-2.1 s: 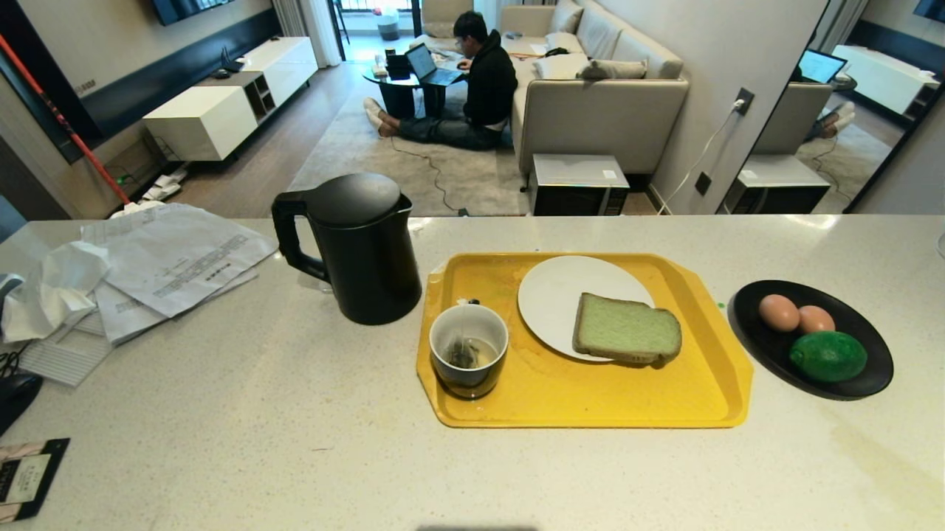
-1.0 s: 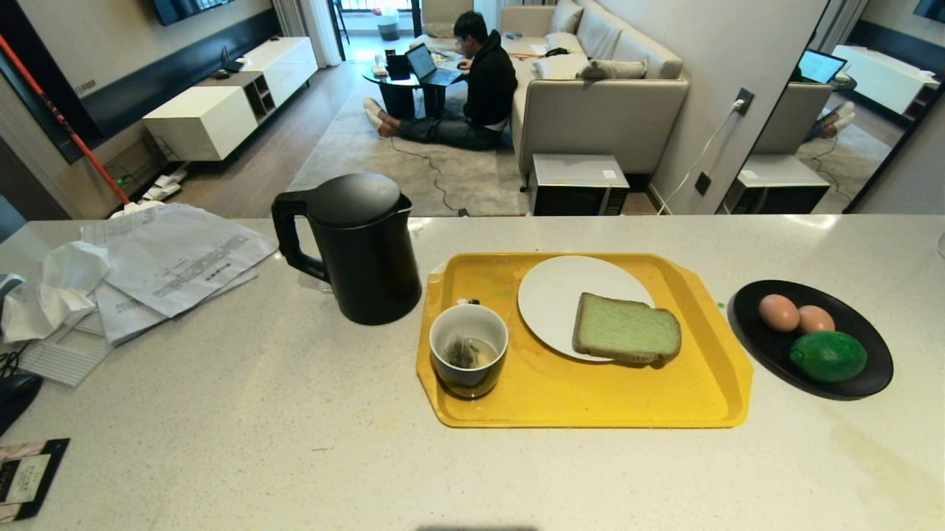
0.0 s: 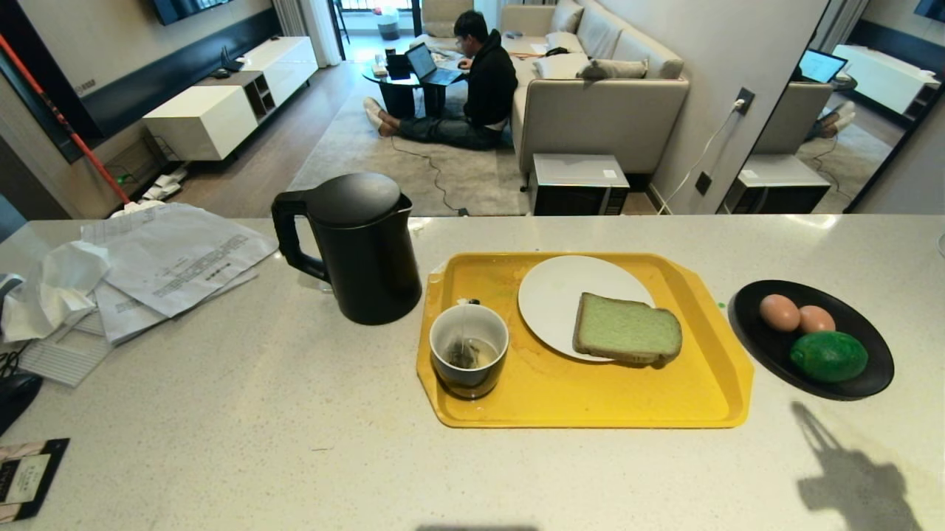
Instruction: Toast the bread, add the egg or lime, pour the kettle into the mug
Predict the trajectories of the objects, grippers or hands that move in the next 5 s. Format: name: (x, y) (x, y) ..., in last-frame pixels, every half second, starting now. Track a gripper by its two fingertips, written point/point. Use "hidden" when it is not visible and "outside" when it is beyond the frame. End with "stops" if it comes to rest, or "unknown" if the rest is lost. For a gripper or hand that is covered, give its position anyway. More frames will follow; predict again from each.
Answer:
robot's right gripper: outside outside outside outside outside outside outside outside (937, 45)/(938, 46) (876, 146)/(877, 147) (814, 235)/(815, 235)

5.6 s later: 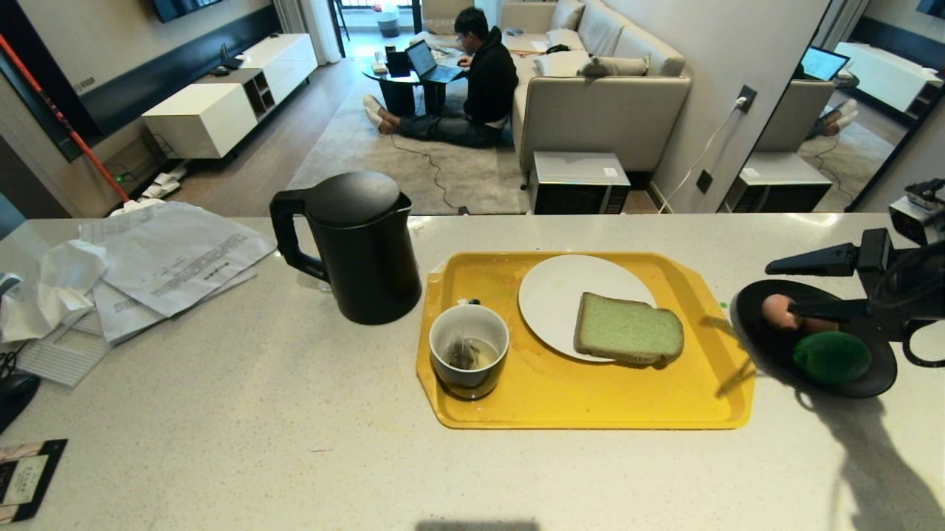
green bread slice: (628, 329) (628, 329) (628, 329) (628, 329) (628, 329) (626, 328) (625, 324) (639, 302) (733, 241) (848, 193) hidden
robot's right gripper: (769, 265)/(791, 302) (730, 284)/(756, 329) (698, 297)/(723, 344) (670, 309)/(697, 356) (649, 303)/(676, 349) (641, 302)/(667, 348) (649, 316)/(660, 335) (669, 303)/(670, 305) (756, 228)/(757, 230) outside outside

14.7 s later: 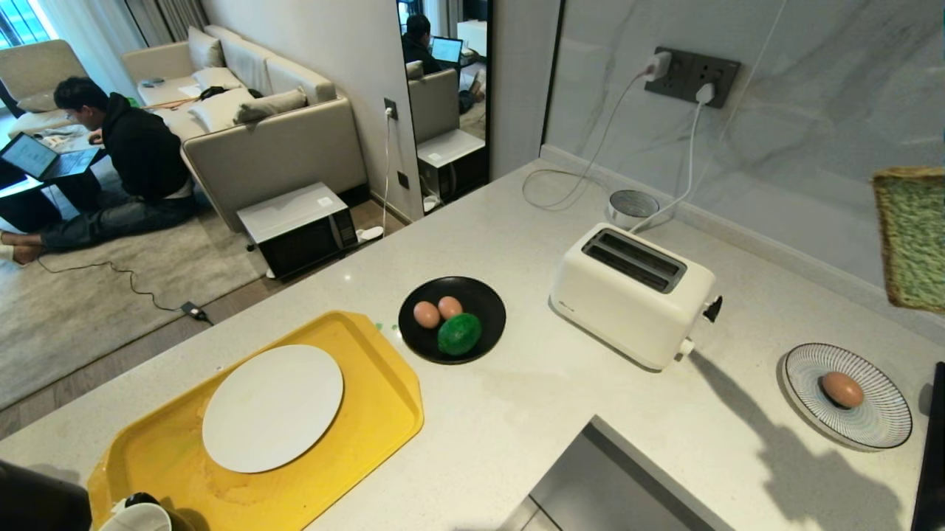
green bread slice: (936, 240) (798, 215) (694, 212) (670, 230) (663, 237) (646, 247) (633, 254) stops
robot's right gripper: outside (835, 214)/(836, 212) (725, 200)/(727, 199) (702, 221)/(703, 219) (696, 229)/(697, 228) (684, 243)/(699, 224) (687, 256)/(713, 222) (738, 275)/(757, 254) (771, 288)/(772, 287) (783, 283)/(783, 283) (792, 293)/(793, 292)

